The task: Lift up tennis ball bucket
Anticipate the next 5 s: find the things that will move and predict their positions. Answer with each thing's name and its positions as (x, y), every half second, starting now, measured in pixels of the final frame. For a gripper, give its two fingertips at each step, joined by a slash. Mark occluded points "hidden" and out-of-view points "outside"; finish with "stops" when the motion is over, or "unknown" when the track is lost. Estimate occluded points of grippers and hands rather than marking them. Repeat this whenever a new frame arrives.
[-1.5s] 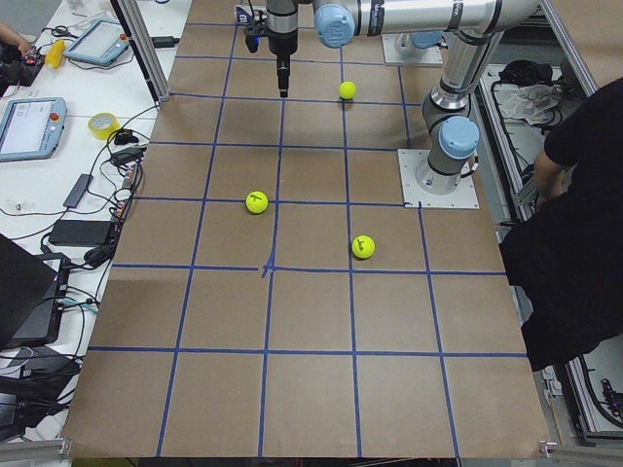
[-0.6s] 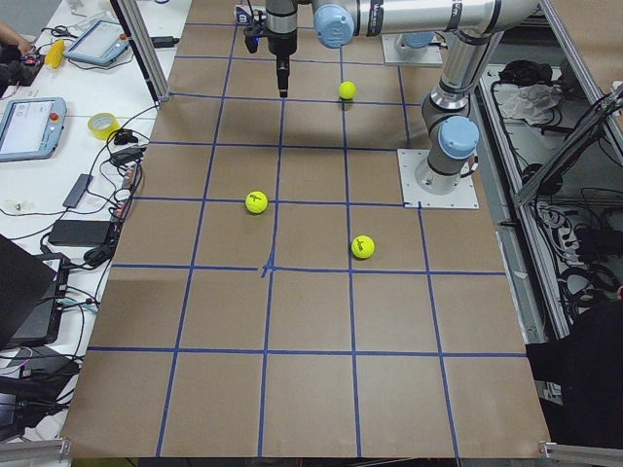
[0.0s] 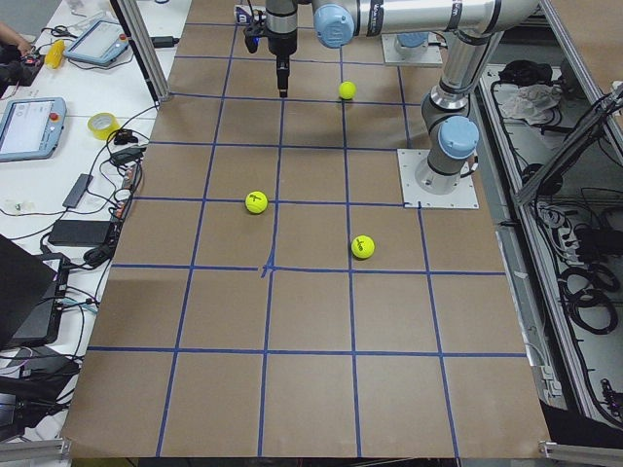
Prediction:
clear tennis ball can: (246, 15) (246, 15) (246, 15) (246, 15) (245, 9) (243, 4) (242, 21) (246, 52) (252, 75) (261, 89) (269, 104)
robot's left gripper: (284, 98)/(284, 79) (284, 98)/(285, 79) (284, 98)/(284, 79) (284, 98)/(284, 79) (284, 98)/(284, 79) (283, 99)/(283, 79) (283, 102)/(282, 82) (282, 120)/(281, 100) (282, 126)/(281, 105) stops
robot's right gripper: outside (232, 8)/outside (235, 19)/(239, 8) (237, 22)/(240, 11) (238, 20)/(240, 10) (238, 10)/outside (246, 36)/(235, 26) (256, 72)/(238, 65) (269, 106)/(250, 101) (278, 113)/(258, 109) (281, 118)/(261, 115)

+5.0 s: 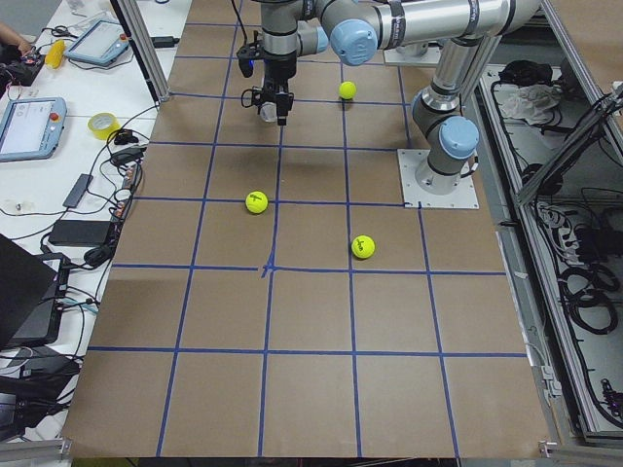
clear tennis ball can: (270, 104) (270, 107) (271, 109) (272, 112) (272, 112) (272, 112) (272, 112) (272, 112) (269, 110) (257, 100) (239, 89)
robot's left gripper: (283, 126)/(281, 106) (283, 126)/(281, 105) (279, 124)/(278, 102) (264, 127)/(263, 102) (251, 128)/(249, 101) (258, 125)/(257, 100) (266, 126)/(264, 101) (269, 121)/(268, 97) (274, 121)/(271, 100) (262, 107)/(259, 99) (231, 78)/(230, 77)
robot's right gripper: (281, 118)/(261, 115) (272, 101)/(250, 95) (257, 39)/(235, 29) outside outside outside outside stops

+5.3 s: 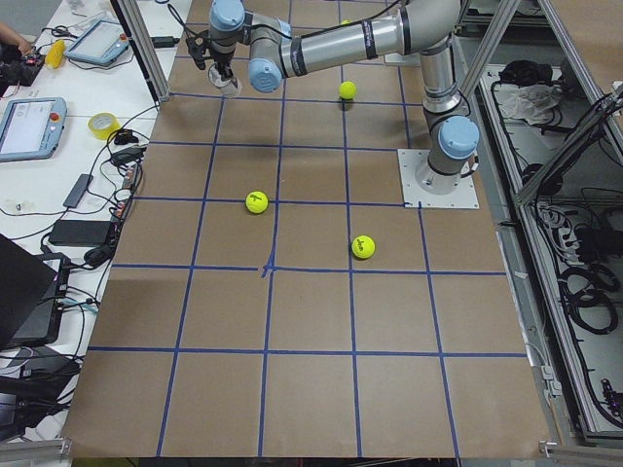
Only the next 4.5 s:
clear tennis ball can: (227, 82) (233, 92) (238, 99) (242, 98) stops
robot's left gripper: (219, 71)/(218, 69) (228, 81)/(228, 80) (240, 84)/(240, 83) (241, 82)/(242, 81) (241, 82)/(242, 81) (242, 83)/(247, 71) (248, 65)/(254, 47) (254, 64)/(257, 44) (267, 89)/(265, 67) (279, 92)/(278, 71)

